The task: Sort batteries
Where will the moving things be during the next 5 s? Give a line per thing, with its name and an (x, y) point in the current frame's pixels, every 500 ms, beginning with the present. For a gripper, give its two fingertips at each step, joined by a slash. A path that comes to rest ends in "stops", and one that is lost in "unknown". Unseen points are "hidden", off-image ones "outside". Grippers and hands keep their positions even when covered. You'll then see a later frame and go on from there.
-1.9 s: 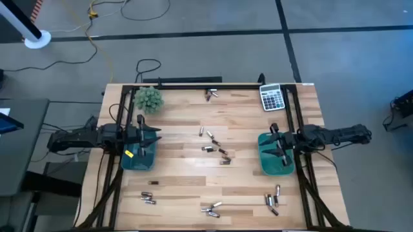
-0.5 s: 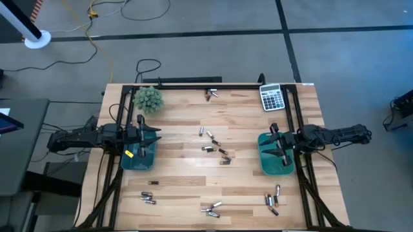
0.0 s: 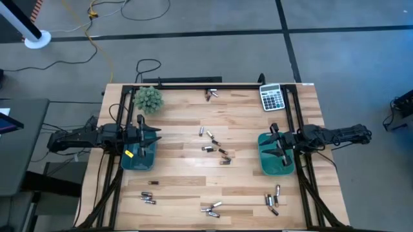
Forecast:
robot's left gripper: (162, 131)/(162, 138) (162, 131)/(162, 138) (162, 131)/(162, 138) (162, 131)/(162, 138) (162, 131)/(162, 138) (162, 131)/(162, 137) (158, 122)/(159, 128) (174, 124)/(176, 130) (193, 122)/(197, 126) (201, 128)/(206, 130) (198, 127)/(203, 129)

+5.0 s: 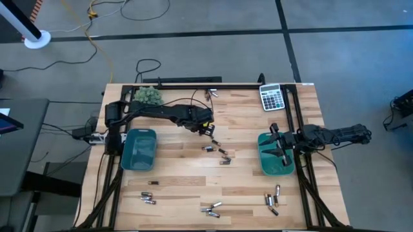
robot's left gripper: (198, 127)/(203, 129) (198, 128)/(203, 130) (199, 131)/(204, 133) (197, 134)/(200, 136) (195, 133)/(197, 134) (186, 124)/(187, 125) (153, 140)/(154, 140) (145, 151)/(147, 151) stops

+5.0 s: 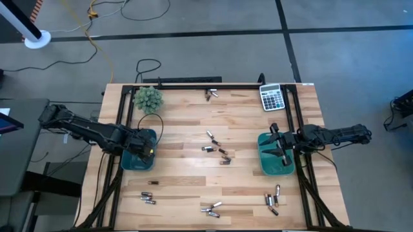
robot's left gripper: (144, 150)/(148, 153) (144, 151)/(148, 154) (148, 147)/(152, 150) (153, 141)/(156, 145) (163, 136)/(166, 141) (163, 131)/(166, 137) (159, 131)/(162, 136) (161, 135)/(164, 140) stops
robot's right gripper: (262, 152)/(260, 146) (262, 152)/(260, 146) (262, 151)/(259, 145) (263, 149)/(261, 142) (257, 129)/(257, 123) (227, 125)/(230, 120) (213, 142)/(216, 138) (216, 142)/(218, 139) (213, 144)/(217, 138) (214, 146)/(217, 140) (216, 148)/(219, 144)

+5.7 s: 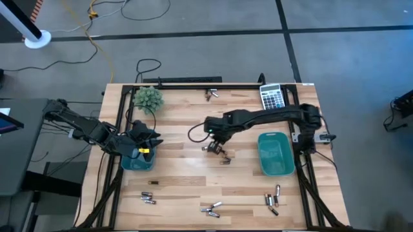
robot's left gripper: (161, 135)/(164, 140) (161, 136)/(164, 141) (162, 134)/(164, 139) (163, 131)/(166, 136) (163, 131)/(166, 136) (163, 131)/(166, 136) (168, 128)/(171, 133) (192, 127)/(194, 133) (214, 126)/(212, 132) (212, 132)/(210, 137) (210, 135)/(210, 136)
robot's right gripper: (217, 140)/(217, 139) (233, 126)/(233, 126) (268, 138)/(268, 138) (268, 152)/(269, 152) (269, 154)/(270, 153) (267, 154)/(272, 153) (262, 145)/(265, 143) (270, 140)/(272, 138) stops

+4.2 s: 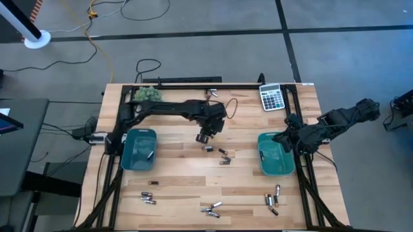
silver battery: (210, 135) hidden hidden hidden hidden hidden hidden hidden (146, 155) stops
robot's left gripper: (214, 128)/(212, 133) (212, 133)/(209, 137) (209, 133)/(208, 135) (207, 118)/(207, 120) (161, 123)/(162, 124) (145, 146)/(146, 147) (144, 152)/(145, 153) (143, 150)/(147, 154) (149, 145)/(152, 148) (159, 134)/(161, 138) (166, 138)/(167, 142)
robot's right gripper: (272, 139)/(274, 137) (272, 139)/(274, 137) (272, 139)/(274, 136) (271, 139)/(273, 136) (270, 139)/(272, 137) (265, 136)/(267, 134) (257, 133)/(260, 132) (256, 135)/(258, 133) (251, 132)/(253, 130) (223, 130)/(226, 125) (221, 148)/(225, 142)

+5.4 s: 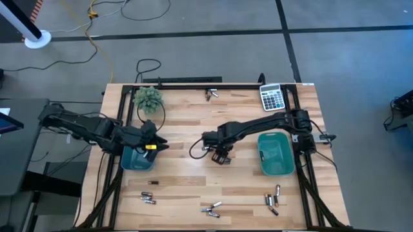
robot's left gripper: (168, 142)/(169, 146) (168, 145)/(169, 149) (168, 145)/(169, 149) (168, 140)/(170, 145) (174, 137)/(176, 142) (177, 137)/(179, 142) (178, 137)/(179, 142) (182, 140)/(183, 144) (196, 136)/(197, 141) (215, 135)/(217, 139) (212, 137)/(213, 141)
robot's right gripper: (222, 153)/(225, 147) (221, 154)/(224, 149) (222, 151)/(222, 151) (229, 128)/(229, 127) (274, 124)/(275, 124) (268, 150)/(269, 150) (268, 153)/(269, 152) (267, 151)/(269, 150) (266, 154)/(271, 151) (272, 146)/(276, 141) (273, 140)/(277, 136)

